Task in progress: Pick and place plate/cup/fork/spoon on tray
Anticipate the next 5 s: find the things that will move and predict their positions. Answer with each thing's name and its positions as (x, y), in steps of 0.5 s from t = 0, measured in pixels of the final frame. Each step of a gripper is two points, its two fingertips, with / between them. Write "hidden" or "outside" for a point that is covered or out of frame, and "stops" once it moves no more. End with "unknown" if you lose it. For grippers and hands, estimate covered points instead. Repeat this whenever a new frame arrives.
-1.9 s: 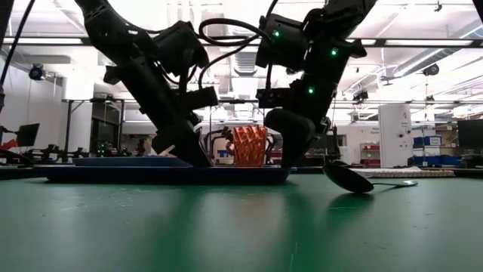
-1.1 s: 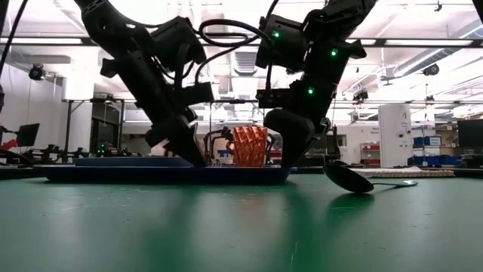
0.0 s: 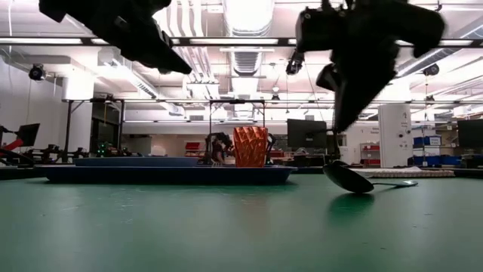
spoon with light blue handle: (368, 181) (368, 181) (384, 183) (348, 162) (241, 85) (231, 57) (230, 70) (223, 65) (216, 65) (216, 71) (213, 72)
robot's left gripper: (186, 71)/(186, 71) (185, 72)/(185, 72) (186, 71)/(186, 71) (188, 70)/(188, 70) (189, 67)/(189, 67) (196, 56)/(196, 56) (216, 63)/(216, 62) (225, 74)/(227, 70) (228, 77)/(228, 77) (228, 68)/(228, 68) (228, 68)/(228, 68)
robot's right gripper: (332, 131)/(331, 131) (374, 173)/(357, 170) (373, 199)/(366, 197) (333, 170)/(333, 170) (223, 80)/(223, 80) (224, 44)/(224, 44) (225, 60)/(225, 60) (217, 50)/(217, 51) (216, 52)/(216, 52) (202, 43)/(209, 50) (204, 44)/(205, 45)

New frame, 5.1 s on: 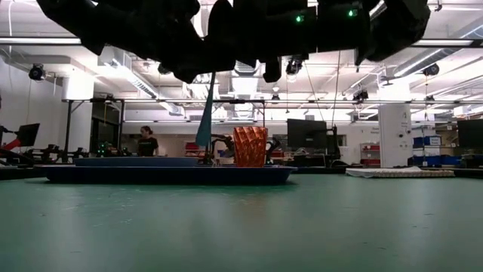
spoon with light blue handle: (213, 73) (211, 73) (228, 102) (235, 129) (239, 139) (242, 141) hidden hidden hidden hidden hidden
robot's left gripper: (227, 67)/(227, 67) (216, 76)/(213, 71) (184, 71)/(181, 66) (166, 51)/(161, 43) (162, 45)/(157, 36) (162, 45)/(157, 37) (162, 46)/(157, 37) (162, 46)/(157, 37) (162, 46)/(157, 37) (164, 53)/(159, 46) (170, 83)/(166, 79)
robot's right gripper: (205, 41)/(205, 41) (208, 49)/(208, 49) (219, 89)/(219, 89) (224, 123)/(224, 123) (229, 131)/(232, 134) (231, 131)/(236, 136) (233, 132)/(239, 137) (236, 134)/(241, 138) (238, 134)/(243, 138) (232, 104)/(236, 109) (240, 104)/(241, 104)

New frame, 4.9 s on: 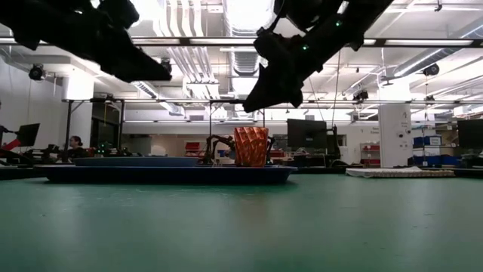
robot's left gripper: (168, 76)/(164, 71) (187, 104)/(188, 102) (206, 111)/(206, 111) (233, 128)/(233, 128) (229, 148)/(229, 148) (229, 153)/(229, 153) (227, 157)/(227, 157) (226, 158)/(226, 158) (227, 164)/(227, 164) (228, 160)/(228, 160) (217, 96)/(217, 96)
robot's right gripper: (240, 107)/(241, 107) (246, 61)/(246, 61) (271, 35)/(271, 35) (295, 20)/(295, 20) (315, 16)/(315, 16) (315, 16)/(315, 16) (316, 17)/(316, 17) (316, 19)/(316, 19) (316, 19)/(316, 19) (316, 20)/(316, 20) (323, 33)/(323, 33)

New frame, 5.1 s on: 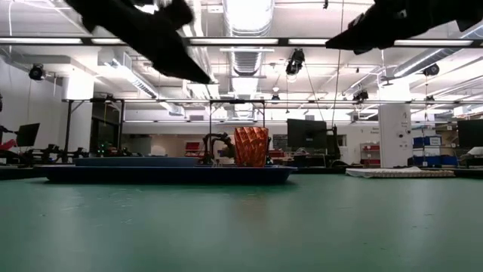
robot's left gripper: (207, 83)/(207, 83) (136, 69)/(136, 69) (116, 69)/(116, 69) (115, 72)/(115, 72) (117, 86)/(117, 86) (117, 99)/(117, 99) (116, 111)/(116, 111) (114, 121)/(114, 121) (112, 128)/(112, 128) stops
robot's right gripper: (326, 37)/(326, 37) (348, 42)/(348, 42) (372, 45)/(372, 45) (381, 56)/(381, 56) (381, 58)/(381, 58) stops

